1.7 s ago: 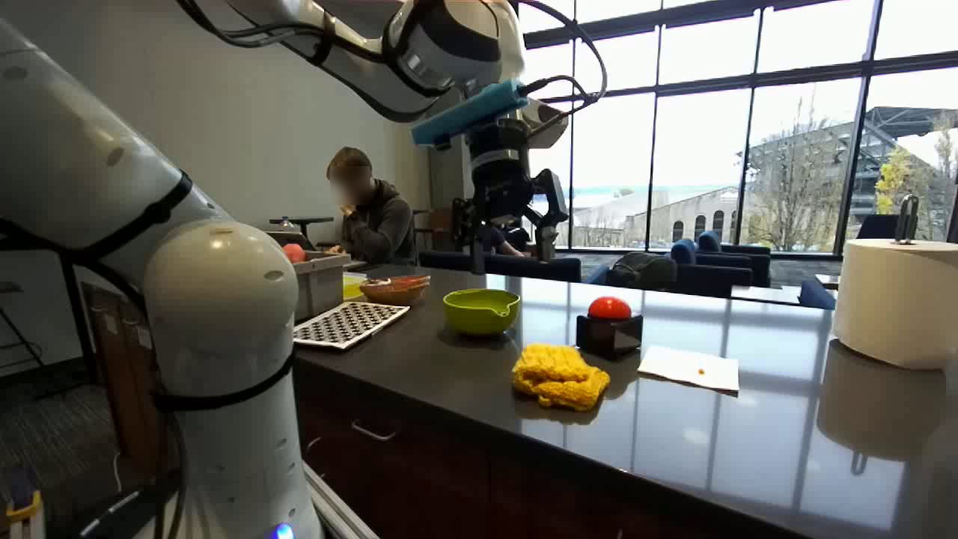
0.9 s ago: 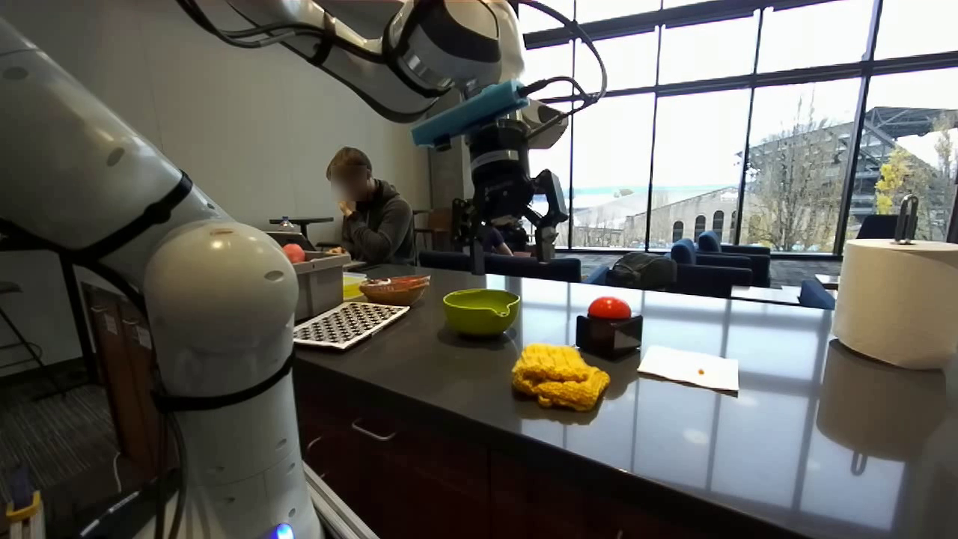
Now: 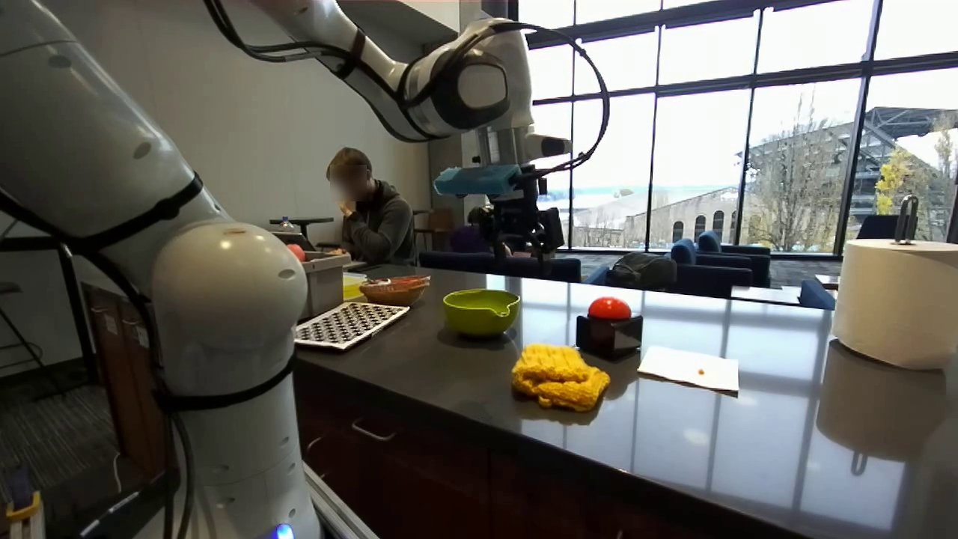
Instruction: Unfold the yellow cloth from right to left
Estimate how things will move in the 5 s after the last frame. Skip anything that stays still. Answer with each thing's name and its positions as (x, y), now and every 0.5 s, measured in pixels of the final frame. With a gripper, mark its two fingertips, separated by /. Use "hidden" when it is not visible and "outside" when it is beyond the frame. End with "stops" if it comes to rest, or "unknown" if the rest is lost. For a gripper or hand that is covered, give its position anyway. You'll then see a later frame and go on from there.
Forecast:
gripper: (545, 275)/(504, 267) (562, 289)/(522, 279) (579, 320)/(539, 308) (590, 347)/(550, 332) (582, 362)/(545, 343) (574, 401)/(537, 378) (576, 397)/(539, 374) (576, 379)/(543, 361) (566, 371)/(555, 365) (566, 353)/(564, 352) (545, 319)/(542, 318)

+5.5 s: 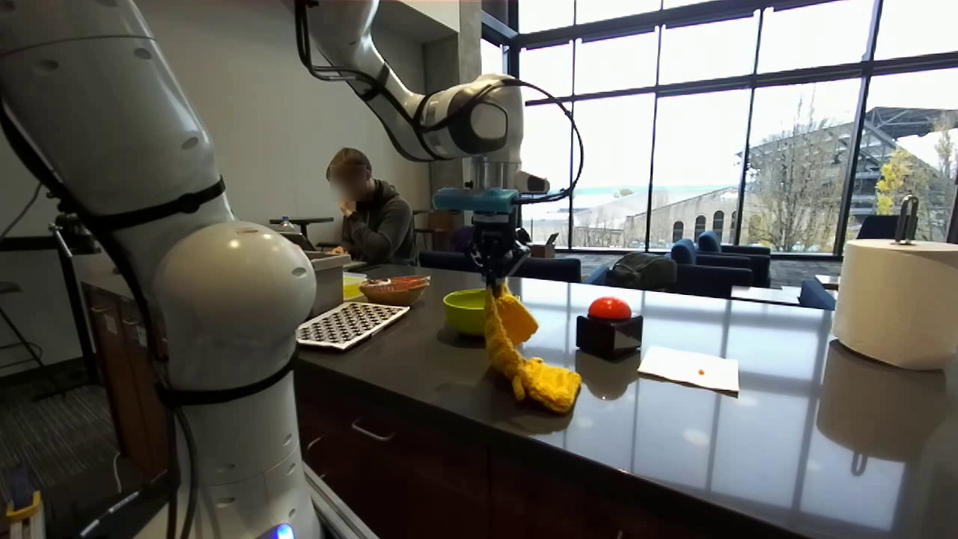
yellow knitted cloth: (525, 358) (499, 363) (477, 371) (469, 379) (473, 387) stops
gripper: (495, 297)/(492, 297) (461, 312)/(458, 311) (429, 323)/(426, 322) (441, 313)/(438, 312) (463, 303)/(452, 300) (468, 305)/(446, 298) (487, 319)/(443, 306) (498, 356)/(454, 337) (500, 376)/(459, 353) (495, 379)/(459, 352) (508, 384)/(473, 356)

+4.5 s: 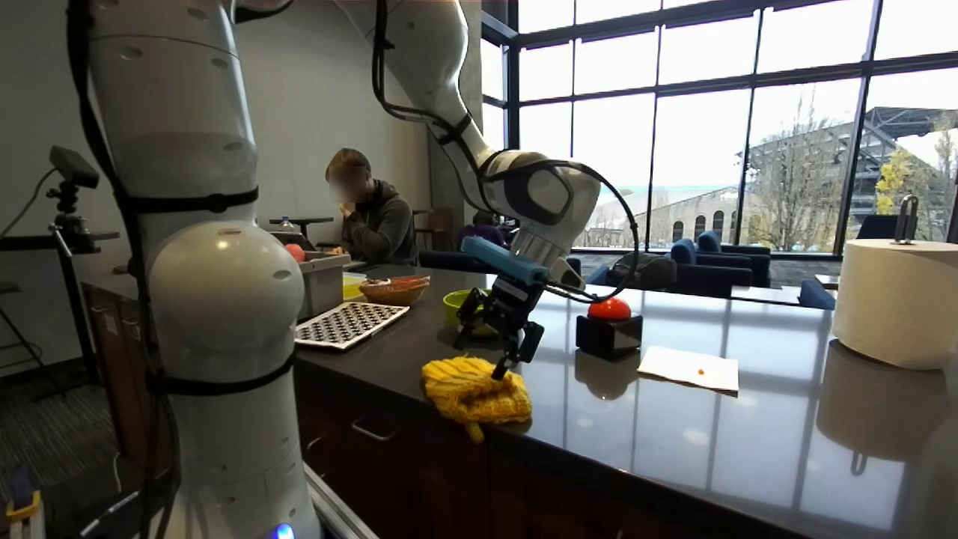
gripper: (496, 379)/(459, 351) (508, 384)/(474, 357) (515, 386)/(482, 360) (515, 387)/(483, 361) (503, 384)/(471, 361) (495, 385)/(470, 367) (483, 384)/(478, 380) (483, 382)/(481, 381) (489, 386)/(487, 385) (495, 390)/(493, 389) (509, 383)/(507, 381)

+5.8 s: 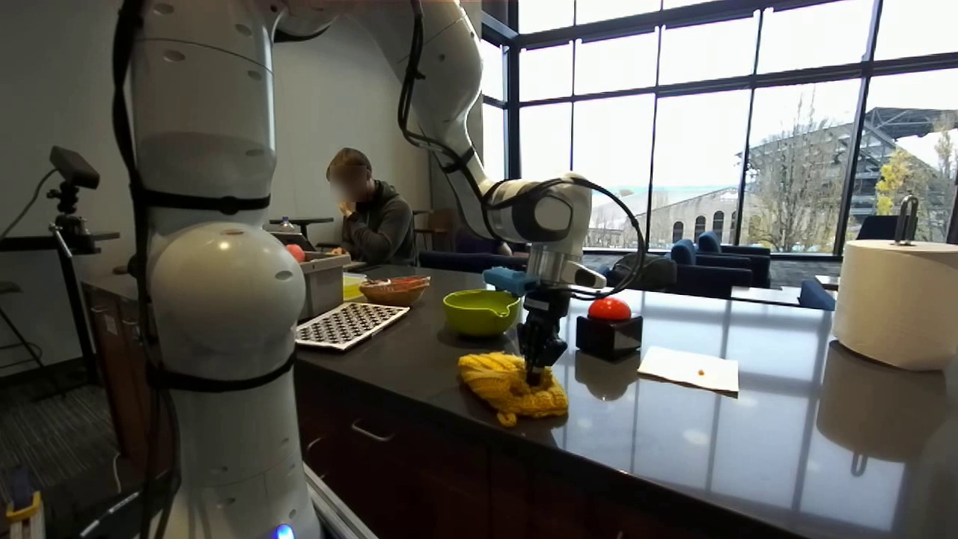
yellow knitted cloth: (512, 386) (534, 385) (557, 383) (571, 383) (581, 382) (604, 365) (608, 361) (596, 371) (570, 381) (553, 386) (546, 385)
gripper: (532, 385)/(530, 384) (554, 381)/(552, 380) (577, 378)/(575, 377) (592, 377)/(590, 375) (600, 375)/(598, 374) (633, 324)/(631, 323) (626, 305)/(624, 304) (573, 328)/(572, 327) (519, 361)/(518, 360) (502, 371)/(494, 365) (510, 358)/(487, 342)

